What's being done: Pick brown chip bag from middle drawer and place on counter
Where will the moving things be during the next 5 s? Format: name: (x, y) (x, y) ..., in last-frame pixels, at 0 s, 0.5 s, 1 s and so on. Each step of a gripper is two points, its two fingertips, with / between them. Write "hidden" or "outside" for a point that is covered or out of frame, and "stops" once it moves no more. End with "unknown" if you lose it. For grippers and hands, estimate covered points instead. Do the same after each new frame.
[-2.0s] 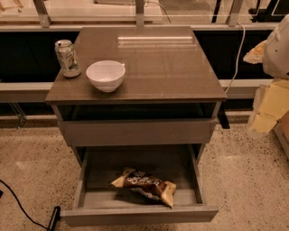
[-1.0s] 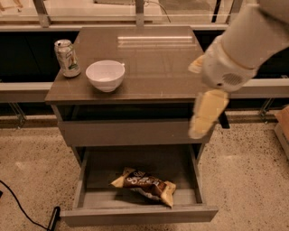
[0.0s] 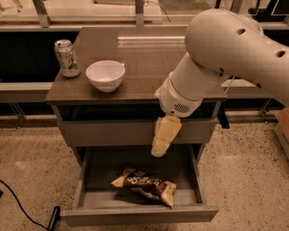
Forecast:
brown chip bag: (145, 186) (145, 186) (145, 186) (145, 186) (145, 186) (145, 187) (145, 188) (146, 188) (149, 189) (147, 170) (157, 150)
robot gripper: (157, 155)/(155, 94) (153, 177)/(158, 124) (148, 189)/(155, 144) (145, 186)/(152, 155) (145, 190)/(152, 163) (144, 197)/(151, 169) (142, 201)/(150, 174) (143, 200)/(148, 182) (151, 190)/(154, 181) (149, 168)/(152, 160) (161, 148)/(163, 137)

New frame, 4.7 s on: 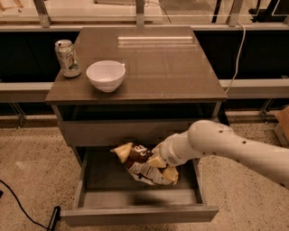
brown chip bag: (145, 165) (163, 142) (176, 123) (189, 106) (198, 85) (203, 71) (199, 67) (197, 62) (192, 58) (185, 55) (175, 51)
robot gripper: (148, 162)/(151, 153) (167, 141)/(170, 129) (183, 122)/(184, 108) (196, 103)/(196, 88) (205, 81)/(204, 66) (209, 66)/(207, 50) (204, 62)/(202, 47) (200, 57)/(198, 44) (196, 54)/(194, 41) (190, 52)/(188, 39) (182, 51)/(180, 38)

